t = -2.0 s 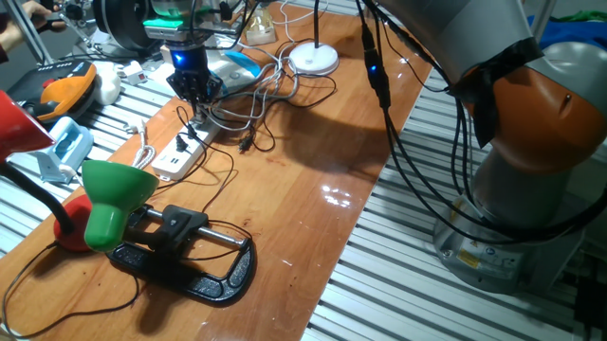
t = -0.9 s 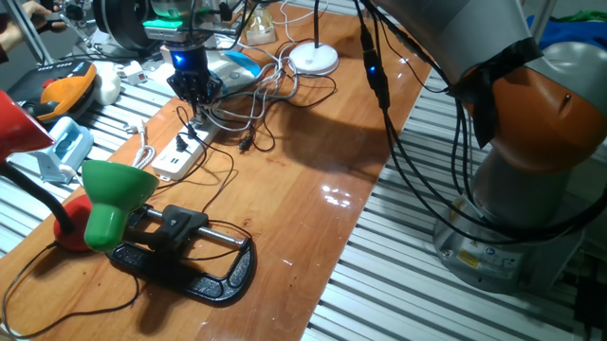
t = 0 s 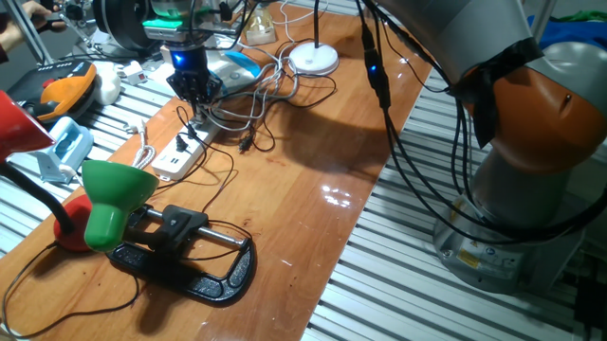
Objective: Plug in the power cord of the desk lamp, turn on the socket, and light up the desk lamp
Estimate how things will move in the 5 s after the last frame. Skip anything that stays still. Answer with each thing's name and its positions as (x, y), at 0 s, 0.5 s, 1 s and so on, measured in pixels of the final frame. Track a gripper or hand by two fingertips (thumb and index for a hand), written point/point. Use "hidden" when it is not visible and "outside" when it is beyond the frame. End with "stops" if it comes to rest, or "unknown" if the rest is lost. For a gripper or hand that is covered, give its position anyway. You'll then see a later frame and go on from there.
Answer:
grey power plug: (201, 117) (201, 117) (200, 117) (200, 117) (200, 117) (200, 117) (200, 109) (199, 98) (201, 96) (205, 94) (208, 95)
blue and white desk lamp: (222, 66) (222, 66) (222, 66) (222, 66) (222, 66) (222, 66) (222, 66) (222, 66) (219, 65) (215, 62) (204, 61)
human hand: (38, 21)/(44, 10) (38, 21)/(44, 10) (38, 21)/(44, 10) (38, 21)/(44, 10) (38, 21)/(44, 10) (38, 21)/(44, 10) outside outside (129, 29)/(140, 16) (173, 42)/(181, 30) (178, 48)/(186, 35)
gripper: (198, 114)/(203, 115) (198, 114)/(203, 115) (198, 114)/(203, 114) (198, 114)/(203, 115) (197, 115)/(203, 116) (197, 115)/(203, 116) (196, 111)/(202, 112) (195, 97)/(201, 98) (195, 98)/(202, 99) (199, 93)/(206, 94) (203, 94)/(210, 95)

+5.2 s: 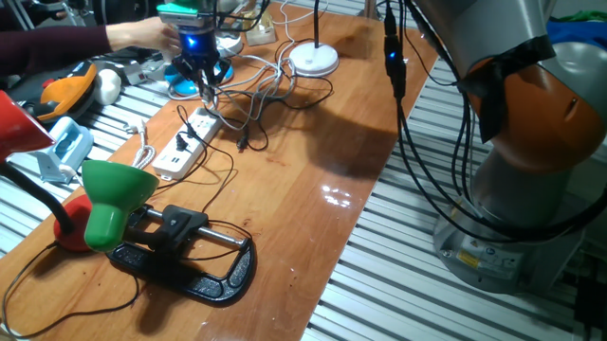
grey power plug: (209, 96) (207, 96) (203, 102) (199, 107) (199, 108) (198, 109) (199, 110) (199, 112) stops
human hand: (175, 50)/(183, 36) (125, 22)/(138, 10) (59, 23)/(66, 10) (25, 24)/(32, 12) (31, 24)/(38, 11) (33, 23)/(40, 10) (33, 24)/(40, 11) stops
gripper: (203, 94)/(210, 94) (202, 95)/(209, 96) (199, 98)/(205, 99) (196, 105)/(202, 106) (194, 106)/(200, 107) (195, 108)/(201, 109) (196, 111)/(202, 111) stops

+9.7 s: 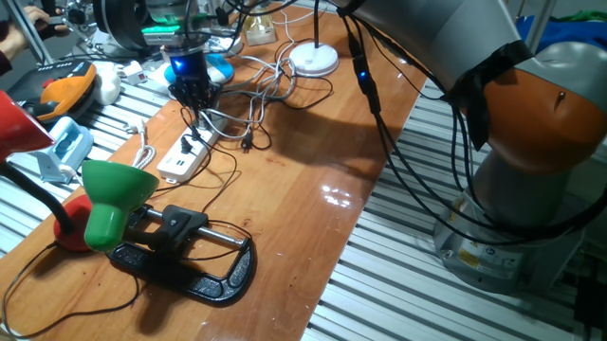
gripper: (200, 121)/(206, 121) (200, 122)/(206, 122) (201, 122)/(206, 122) (201, 122)/(206, 122) (200, 122)/(207, 122) (193, 118)/(213, 120) (190, 113)/(215, 116) (193, 109)/(215, 109) (192, 102)/(212, 100) (196, 97)/(204, 95) (197, 95)/(197, 95)

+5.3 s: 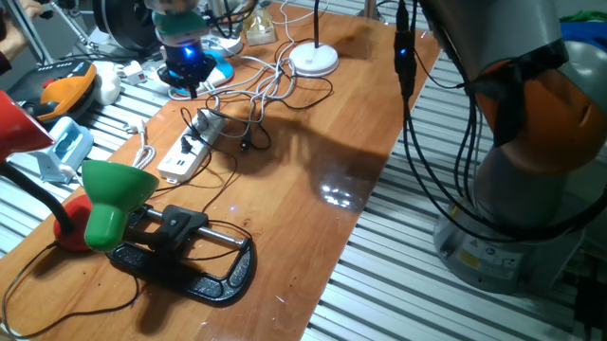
human hand: (28, 21)/(36, 9) (29, 22)/(37, 10) (31, 23)/(39, 11) (31, 24)/(40, 11) (32, 24)/(41, 12) (34, 26)/(42, 14) (36, 28)/(46, 18) (38, 29)/(47, 20) (39, 31)/(49, 22) (39, 31)/(49, 22) (33, 26)/(41, 16)
gripper: (195, 95)/(195, 95) (188, 97)/(188, 97) (187, 103)/(187, 103) (186, 105)/(186, 105) (187, 108)/(187, 108) (187, 111)/(187, 111) (190, 116)/(190, 116) (192, 119)/(192, 119) (193, 122)/(193, 122) (193, 123)/(193, 123) (192, 118)/(192, 118)

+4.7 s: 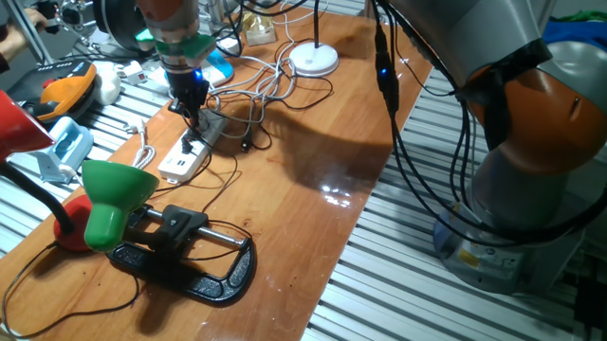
human hand: (39, 30)/(48, 22) (28, 24)/(36, 11) (16, 14)/(19, 3) (22, 23)/(21, 6) (32, 24)/(38, 9) (38, 26)/(43, 11) (40, 27)/(45, 11) (40, 27)/(46, 11) (40, 27)/(46, 11) (25, 19)/(29, 5) (27, 19)/(30, 5)
gripper: (194, 122)/(194, 122) (189, 110)/(189, 110) (190, 86)/(190, 86) (192, 65)/(192, 65) (196, 69)/(196, 69) (197, 73)/(197, 73) stops

